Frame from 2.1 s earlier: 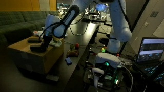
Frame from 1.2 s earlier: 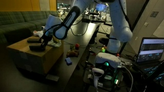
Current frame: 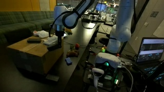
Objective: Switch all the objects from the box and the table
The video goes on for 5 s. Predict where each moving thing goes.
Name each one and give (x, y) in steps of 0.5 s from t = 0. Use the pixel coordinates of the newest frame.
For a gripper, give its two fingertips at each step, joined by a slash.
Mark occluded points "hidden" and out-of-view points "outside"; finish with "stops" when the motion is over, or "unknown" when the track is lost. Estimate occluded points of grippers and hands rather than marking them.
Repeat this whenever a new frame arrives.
black rectangular eraser: (54, 48) (64, 52) (65, 59) (64, 64) (61, 65) (61, 65) (61, 65) hidden hidden hidden hidden
gripper: (59, 46)/(59, 48) (69, 50)/(69, 51) (70, 57)/(70, 59) (68, 65)/(68, 66) (65, 66)/(64, 67) (66, 63)/(64, 67) (66, 62)/(63, 67) (62, 67)/(59, 73) (62, 74)/(58, 82) (59, 76)/(55, 84) (58, 77)/(53, 84)

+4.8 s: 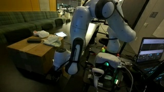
dark grey rectangular eraser: (53, 78) (53, 78) (53, 78) (52, 78) (52, 78) (52, 77) (52, 73) (54, 67) (54, 59) (50, 52) (44, 45)
gripper: (59, 77)/(54, 85) (58, 76)/(53, 83) (59, 75)/(54, 82) (59, 75)/(55, 82) (58, 76)/(55, 81) (58, 77)/(55, 81) (58, 73)/(56, 78) (60, 66)/(58, 71) (61, 58)/(59, 62) (56, 50)/(55, 54) (50, 43)/(48, 47)

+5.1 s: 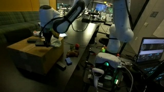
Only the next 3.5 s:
dark grey rectangular eraser: (43, 44) (41, 46) stops
gripper: (49, 43)/(47, 47) (46, 45)/(45, 48) (46, 43)/(44, 48) (49, 37)/(46, 42) (62, 30)/(59, 33) (76, 29)/(74, 31) (84, 28)/(83, 30) (83, 24)/(83, 26)

